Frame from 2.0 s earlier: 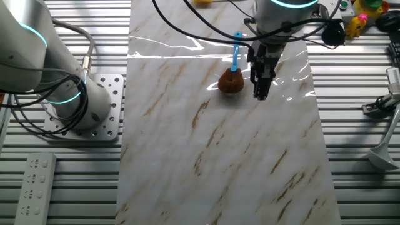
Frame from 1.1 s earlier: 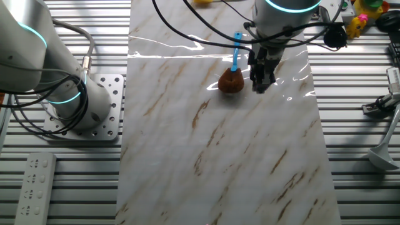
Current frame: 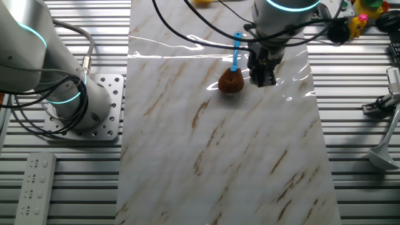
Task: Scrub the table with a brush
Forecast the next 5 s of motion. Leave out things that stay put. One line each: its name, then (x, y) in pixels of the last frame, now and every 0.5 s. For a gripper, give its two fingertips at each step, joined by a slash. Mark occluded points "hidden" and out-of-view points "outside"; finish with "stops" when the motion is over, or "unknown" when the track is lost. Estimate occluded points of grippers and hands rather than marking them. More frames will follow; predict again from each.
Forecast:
gripper: (254, 81)/(254, 81) (254, 81)/(254, 81) (254, 80)/(254, 80) (254, 79)/(254, 79) (254, 80)/(254, 80) (254, 80)/(254, 80) (250, 63)/(250, 63) (239, 56)/(245, 58) (238, 55)/(245, 56) (233, 43)/(245, 44) (233, 41)/(242, 42)

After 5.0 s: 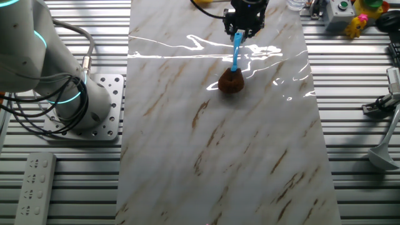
gripper: (233, 41)/(242, 42) (235, 42)/(240, 42) (238, 42)/(243, 43) (234, 42)/(245, 44) (233, 46)/(245, 48) (231, 48)/(242, 50) (230, 48)/(241, 50) stops

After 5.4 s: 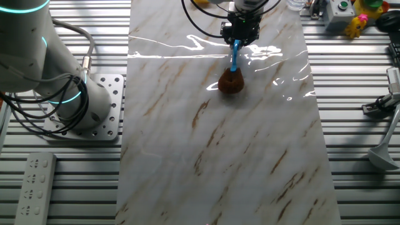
brown scrub brush with blue handle: (233, 69) (235, 73) (237, 75) (236, 68) (235, 69) (235, 71) (236, 75) (236, 79) (222, 82) (238, 80) (243, 79)
gripper: (231, 49)/(239, 50) (235, 52)/(239, 52) (235, 50)/(239, 50) (236, 44)/(240, 44) (235, 44)/(240, 44) (236, 47)/(241, 47) (240, 50)/(244, 51) (235, 53)/(239, 54) (223, 55)/(228, 55) (238, 52)/(242, 52) (242, 52)/(247, 52)

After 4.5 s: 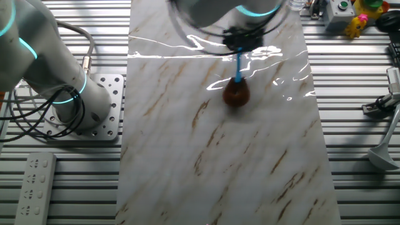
brown scrub brush with blue handle: (238, 80) (243, 79) (235, 83) (224, 85) (231, 83) (238, 78) (231, 80) (234, 76) (239, 71) (236, 73) (234, 75)
gripper: (241, 50)/(246, 50) (242, 52)/(246, 52) (229, 59)/(234, 59) (222, 59)/(226, 59) (237, 53)/(241, 53) (237, 51)/(242, 52) (228, 56)/(232, 56) (237, 50)/(241, 50) (237, 47)/(241, 47) (230, 51)/(235, 51) (227, 46)/(240, 46)

